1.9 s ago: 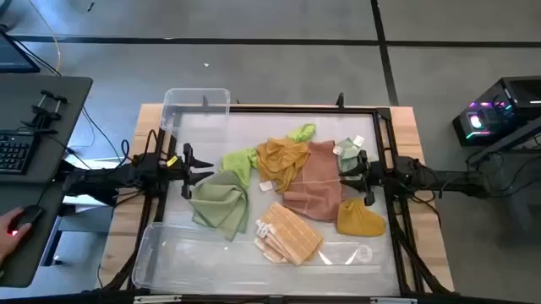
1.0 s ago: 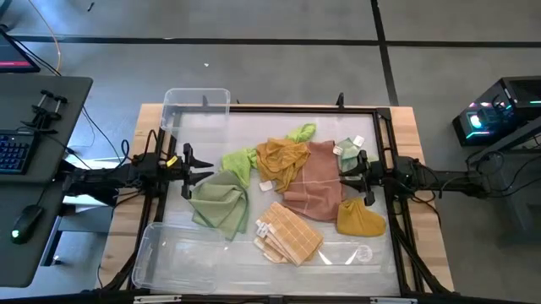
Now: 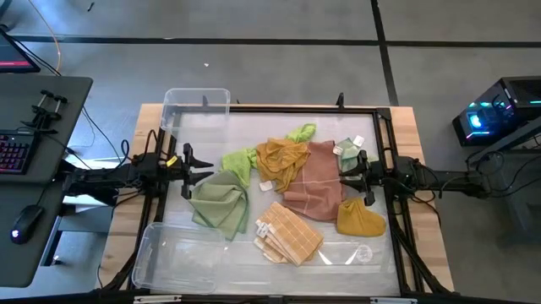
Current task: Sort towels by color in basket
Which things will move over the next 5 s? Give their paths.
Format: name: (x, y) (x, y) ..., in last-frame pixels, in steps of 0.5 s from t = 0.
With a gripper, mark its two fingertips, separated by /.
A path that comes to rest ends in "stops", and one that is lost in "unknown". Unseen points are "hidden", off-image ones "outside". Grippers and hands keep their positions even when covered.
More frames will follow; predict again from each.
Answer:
sage green towel: (220, 203) (220, 203) (220, 203) (220, 203) (220, 203) (222, 204) (234, 200) (211, 236) (190, 254) (188, 242) (189, 248)
robot's left gripper: (214, 167)/(214, 173) (210, 172)/(208, 178) (210, 178)/(208, 184) (219, 189)/(219, 196) (223, 191)/(223, 205) (224, 199)/(224, 204) (237, 191)/(237, 191) (198, 235)/(198, 235) (180, 239)/(180, 239) (183, 244)/(183, 249) (182, 240)/(183, 252)

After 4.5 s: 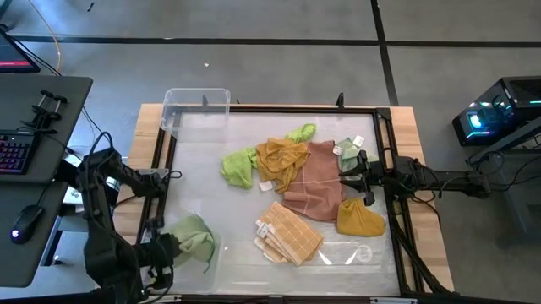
sage green towel: (188, 242) (189, 248) (190, 253) (191, 258) stops
robot's left gripper: (183, 244)/(183, 249) (182, 240)/(183, 252) (217, 241)/(215, 251) (246, 217)/(244, 223) (263, 200)/(262, 205) (253, 191)/(252, 196) (251, 199)/(250, 204) (280, 182)/(280, 190) (295, 159)/(298, 172) (288, 159)/(290, 166) (285, 147)/(285, 147)

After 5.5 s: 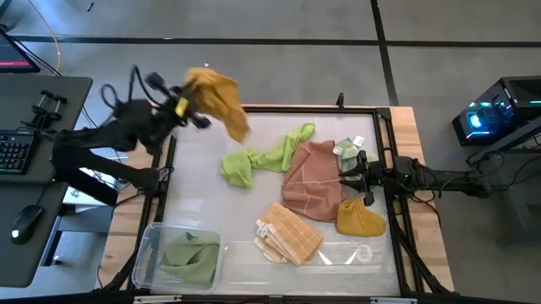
crumpled mustard towel: (218, 100) (207, 103) (202, 110) (201, 115) stops
lime green towel: (242, 165) (242, 165) (242, 165) (242, 165) (242, 165) (242, 165) (242, 165) (242, 165) (242, 165) (243, 171) (231, 226)
robot's left gripper: (200, 77)/(200, 77) (191, 83)/(191, 84) (186, 90)/(191, 97) (206, 95)/(210, 102) (230, 122)/(232, 128) (242, 158)/(241, 166) (246, 176)/(245, 186) (241, 168)/(246, 179) (242, 175)/(242, 177) (242, 173)/(242, 174) (229, 235)/(229, 235)

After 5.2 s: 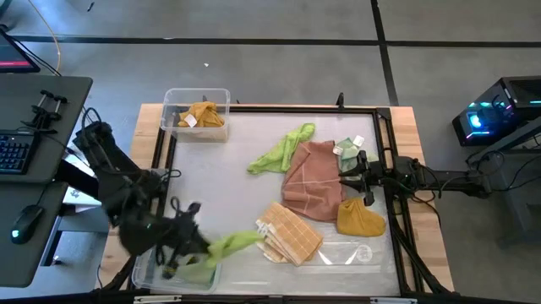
lime green towel: (227, 247) (191, 252) (186, 257) stops
lime green towel: (282, 151) (282, 151) (282, 151) (282, 151) (282, 151) (282, 151) (282, 151) (277, 158) (261, 195) (228, 249) (188, 271)
robot's left gripper: (214, 252)/(214, 252) (174, 253)/(175, 254) (168, 262)/(172, 268) (195, 246)/(196, 254) (227, 189)/(229, 194) (262, 157)/(264, 165) (268, 156)/(271, 165) (269, 164)/(269, 165) (261, 182)/(261, 182) (204, 248)/(204, 248) (180, 252)/(180, 252)

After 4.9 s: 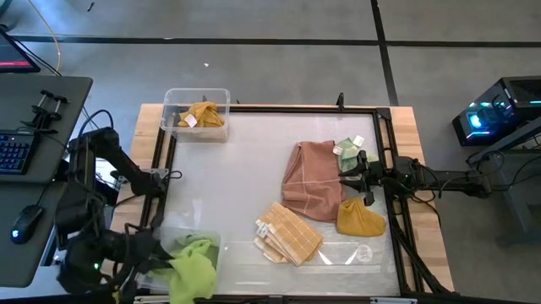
lime green towel: (188, 274) (188, 257) stops
robot's left gripper: (180, 264)/(180, 264) (165, 243)/(165, 243) (188, 257)/(188, 257) (186, 260)/(186, 261) (172, 256)/(175, 262) (184, 252)/(186, 257) (179, 260)/(180, 262) (207, 240)/(207, 241) (229, 193)/(229, 193) (268, 198)/(268, 199) (287, 206)/(283, 215)

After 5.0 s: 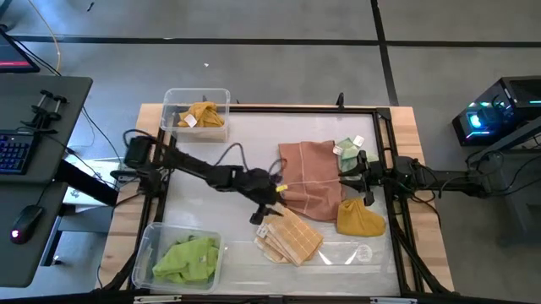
orange checked towel: (288, 235) (282, 219) (275, 202) (257, 177) (233, 146) (208, 115) (203, 105) (206, 109) (206, 113) stops
robot's left gripper: (287, 206)/(283, 215) (279, 211)/(276, 216) (270, 201)/(270, 201) (221, 128)/(222, 128) (176, 90)/(176, 90) (179, 88)/(179, 88) (194, 93)/(194, 93) (194, 95)/(194, 95) (190, 94)/(193, 98) (191, 96)/(195, 100) (199, 108)/(201, 110)

